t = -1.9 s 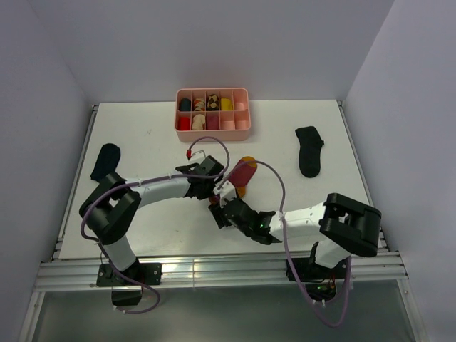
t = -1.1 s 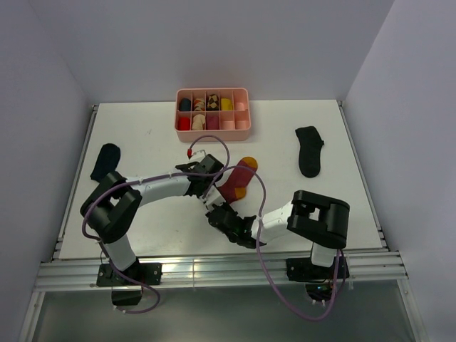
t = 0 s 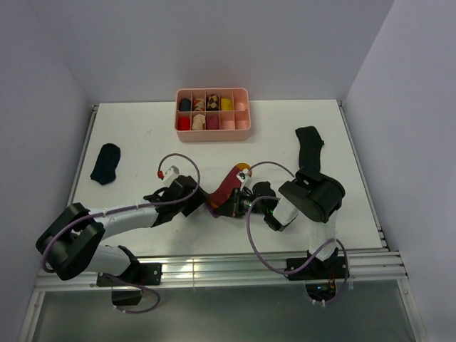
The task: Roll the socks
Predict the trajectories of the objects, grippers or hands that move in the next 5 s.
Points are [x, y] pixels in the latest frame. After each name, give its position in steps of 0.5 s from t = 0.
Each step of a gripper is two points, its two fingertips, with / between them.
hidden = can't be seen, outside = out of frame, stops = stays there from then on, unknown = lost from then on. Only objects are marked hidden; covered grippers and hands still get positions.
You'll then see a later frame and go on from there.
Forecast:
robot's left gripper: [198, 205]/[209, 195] [208, 199]/[210, 197] [207, 198]/[210, 196] [208, 198]/[211, 197] [209, 198]/[212, 197] [198, 200]/[213, 192] [197, 203]/[209, 193] [202, 206]/[211, 198] [208, 200]/[208, 200] stops
robot's right gripper: [215, 212]/[215, 212] [214, 213]/[214, 213] [215, 209]/[228, 204] [206, 216]/[219, 206] [213, 211]/[214, 210] [218, 213]/[218, 213] [215, 214]/[216, 214] [214, 215]/[214, 215] [217, 212]/[225, 209] [212, 212]/[225, 203] [205, 216]/[216, 206]

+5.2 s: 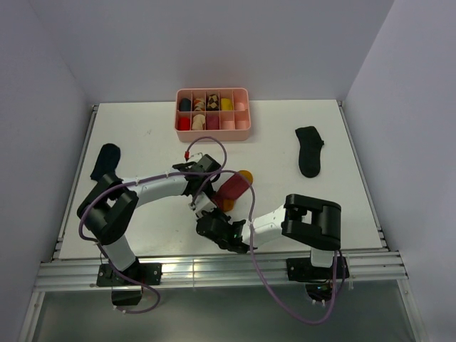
maroon sock with orange toe: [231, 190] [227, 193] [220, 195] [216, 196] [220, 195] [230, 191] [233, 191] [232, 194] [228, 199] [224, 200] [223, 199]
robot's left gripper: [209, 198]/[209, 198] [198, 201]/[212, 195] [193, 204]/[205, 195] [193, 210]/[201, 203] [200, 203]/[203, 201] [212, 197]/[215, 195] [213, 197]/[216, 196] [203, 201]/[217, 197] [190, 204]/[203, 196] [193, 206]/[204, 197] [199, 203]/[206, 198]
robot's right gripper: [210, 211]/[214, 208] [214, 211]/[214, 211] [210, 214]/[210, 214] [207, 216]/[207, 216] [209, 212]/[215, 209] [209, 216]/[222, 205] [212, 214]/[221, 206] [216, 211]/[216, 211] [213, 215]/[213, 215] stops

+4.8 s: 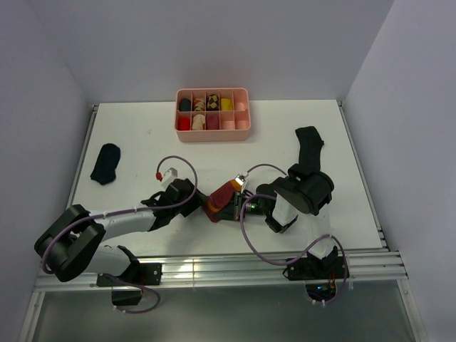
maroon sock with orange toe: [223, 199] [224, 199] [225, 199] [231, 195] [231, 197] [232, 198] [233, 198] [233, 199] [234, 198] [234, 197] [231, 196]
robot's left gripper: [197, 205]/[207, 197] [204, 199]/[209, 196] [207, 197]/[212, 194] [207, 198]/[212, 196] [206, 198]/[212, 196] [208, 198]/[214, 196] [209, 199]/[214, 197] [209, 199]/[215, 197] [209, 198]/[214, 197] [209, 198]/[215, 197] [205, 199]/[217, 196]
robot's right gripper: [215, 216]/[215, 216] [215, 213]/[219, 212] [215, 204]/[227, 196] [209, 212]/[221, 200] [206, 209]/[219, 199] [217, 216]/[232, 203] [209, 221]/[221, 205] [209, 223]/[219, 208] [211, 216]/[222, 206] [216, 215]/[225, 207] [221, 211]/[222, 211]

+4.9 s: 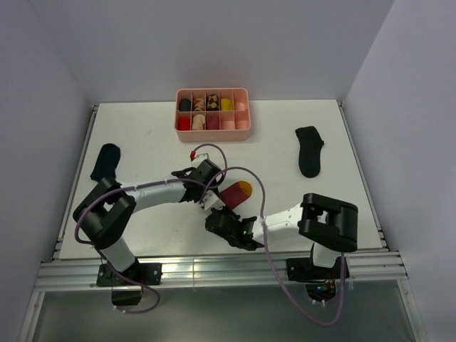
maroon sock with orange toe: [233, 195] [217, 200] [212, 198] [210, 197] [212, 194] [218, 190] [219, 188] [218, 189] [203, 201] [195, 199] [193, 199]
robot's left gripper: [206, 198]/[216, 196] [189, 196]/[205, 189] [186, 208]/[199, 199] [192, 204]/[200, 197] [199, 198]/[204, 194] [204, 193]/[210, 190] [205, 192]/[211, 190] [203, 191]/[212, 189] [188, 197]/[202, 191] [178, 211]/[189, 202] [177, 208]/[185, 200]
robot's right gripper: [221, 211]/[222, 210] [215, 211]/[217, 210] [210, 209]/[211, 208] [209, 208]/[210, 208] [212, 203]/[219, 199] [210, 209]/[221, 196] [213, 208]/[222, 194] [218, 201]/[218, 201] [210, 209]/[211, 208] [200, 210]/[201, 209] [199, 211]/[200, 210]

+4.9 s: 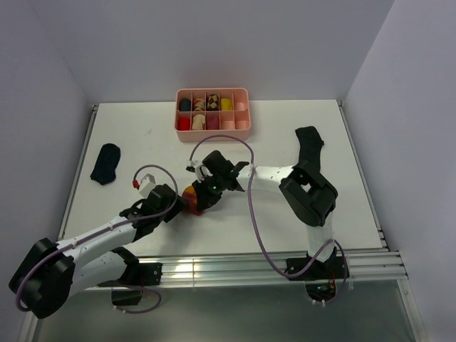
maroon sock with orange toe: [192, 199] [201, 198] hidden hidden hidden [214, 192] [205, 196] [202, 197] [204, 196] [206, 194] [210, 194]
robot's left gripper: [176, 208]/[185, 200] [189, 199]/[197, 193] [205, 191]/[213, 188] [208, 190]/[217, 188] [209, 189]/[218, 188] [195, 188]/[210, 183] [183, 207]/[194, 198] [185, 201]/[195, 192] [185, 198]/[193, 190] [196, 190]/[205, 185] [198, 189]/[208, 185]
robot's right gripper: [199, 211]/[200, 210] [205, 211]/[211, 206] [208, 204]/[221, 188] [209, 213]/[220, 197] [218, 199]/[218, 199] [213, 201]/[214, 200] [206, 201]/[207, 200] [200, 203]/[201, 202] [200, 204]/[200, 203] [208, 208]/[220, 197] [204, 209]/[218, 192]

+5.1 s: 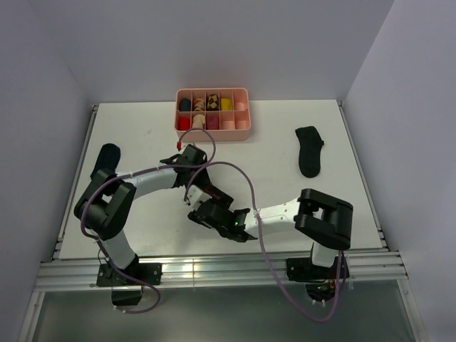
robot's left gripper: [199, 189]/[209, 185] [200, 189]/[210, 186] [199, 189]/[213, 186] [180, 170]/[198, 162] [114, 147]/[133, 130] [101, 177]/[121, 160] [110, 185]/[131, 168] [110, 185]/[131, 168] [111, 187]/[131, 170] stops
robot's right gripper: [205, 210]/[217, 194] [204, 205]/[214, 193] [211, 199]/[212, 199] [218, 206]/[220, 204] [228, 166]/[230, 164] [235, 112]/[237, 111] [233, 113]/[235, 112] [224, 121]/[226, 120] [229, 123]/[231, 123] [229, 125]/[232, 126] [225, 127]/[235, 127]

